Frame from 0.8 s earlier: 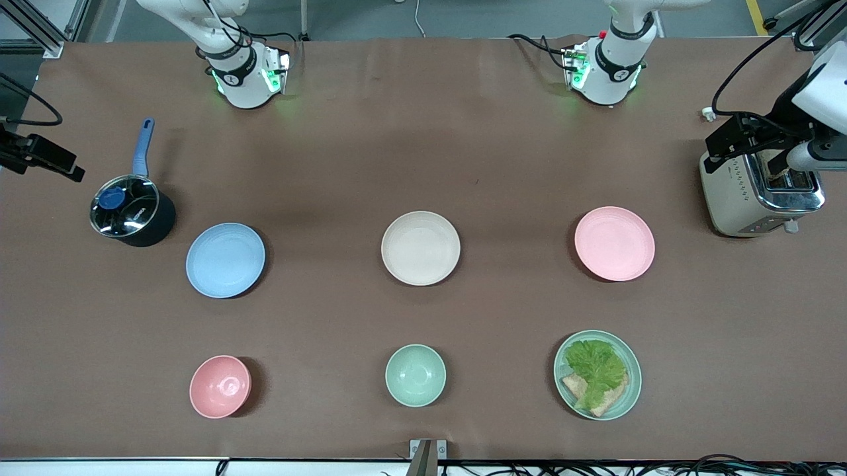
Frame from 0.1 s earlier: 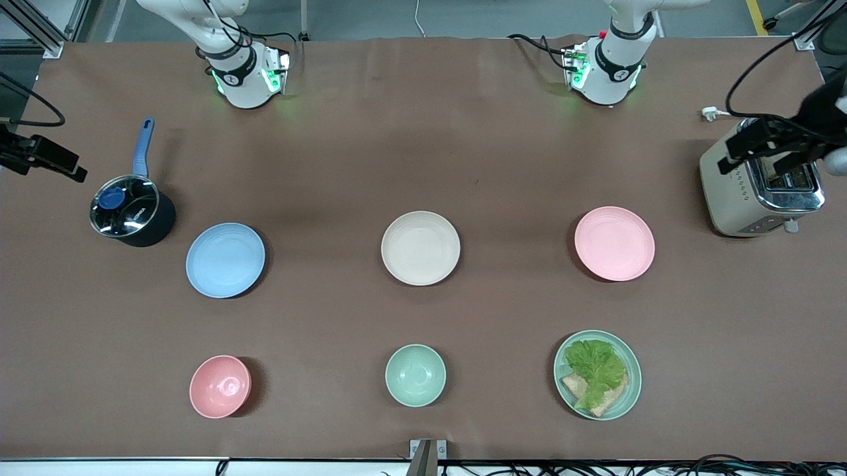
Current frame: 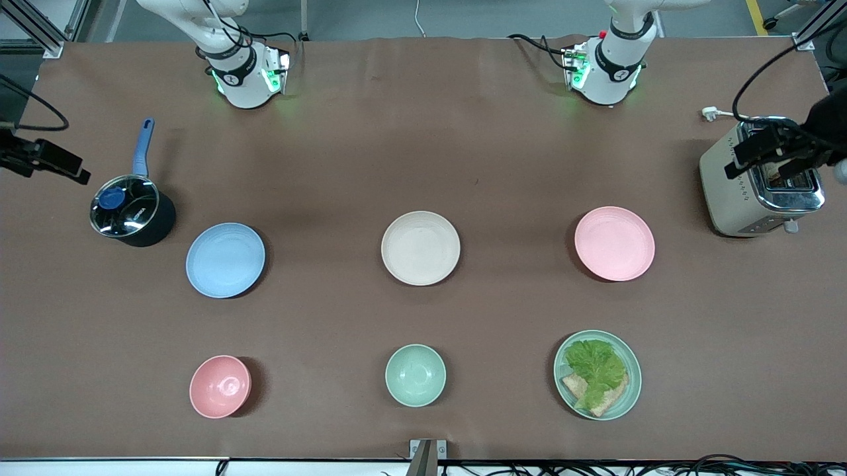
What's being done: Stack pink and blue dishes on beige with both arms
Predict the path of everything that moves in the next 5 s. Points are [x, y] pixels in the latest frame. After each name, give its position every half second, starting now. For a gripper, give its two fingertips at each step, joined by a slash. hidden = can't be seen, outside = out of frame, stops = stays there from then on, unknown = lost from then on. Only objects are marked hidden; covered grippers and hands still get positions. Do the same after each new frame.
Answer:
pink plate: [614, 243] [614, 243] [614, 243] [612, 249] [610, 255] [595, 257] [517, 248] [439, 240] [424, 241] [422, 244] [421, 247]
blue plate: [225, 259] [225, 259] [225, 259] [225, 259] [225, 259] [224, 259] [215, 257] [205, 254] [261, 248] [330, 240] [399, 233]
robot's left gripper: [728, 174]/[777, 175] [685, 231]/[727, 235] [648, 253]/[683, 259] [636, 254]/[658, 256] [644, 254]/[648, 254] [636, 262]/[639, 262] [542, 248]/[544, 249] [466, 240]/[468, 240] [459, 248]/[462, 248] [451, 260]/[475, 261] [552, 262]/[595, 259]
robot's right gripper: [34, 172]/[86, 179] [85, 224]/[127, 229] [135, 249]/[163, 250] [176, 254]/[197, 253] [187, 253]/[201, 252] [193, 253]/[203, 252] [199, 249]/[200, 249] [171, 241]/[172, 242] [216, 240]/[219, 240] [282, 228]/[284, 229] [362, 219]/[364, 220]

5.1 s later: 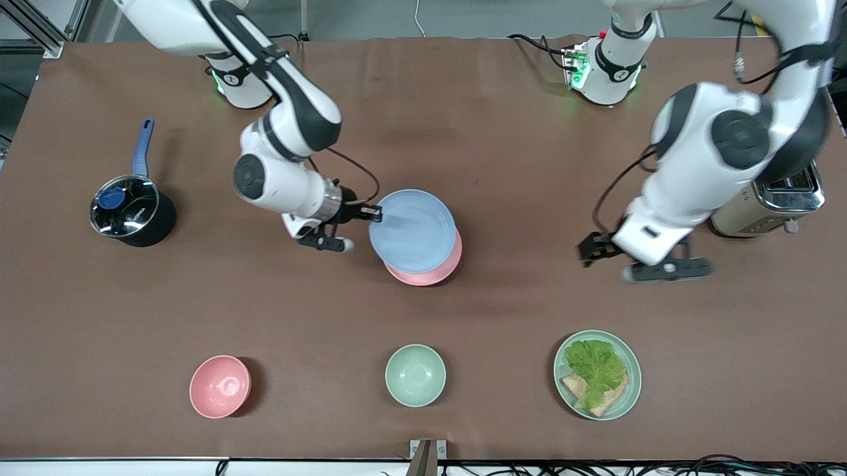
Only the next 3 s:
robot's left gripper: [586, 263]/[631, 259] [683, 212]/[737, 212] [719, 155]/[780, 154] [729, 153]/[789, 152] [736, 155]/[794, 153] [731, 156]/[790, 155] [725, 167]/[782, 165]
robot's right gripper: [377, 217]/[379, 218] [392, 221]/[395, 222] [376, 227]/[398, 230] [273, 222]/[313, 225] [110, 210]/[159, 224] [12, 162]/[64, 175] [17, 163]/[72, 172]

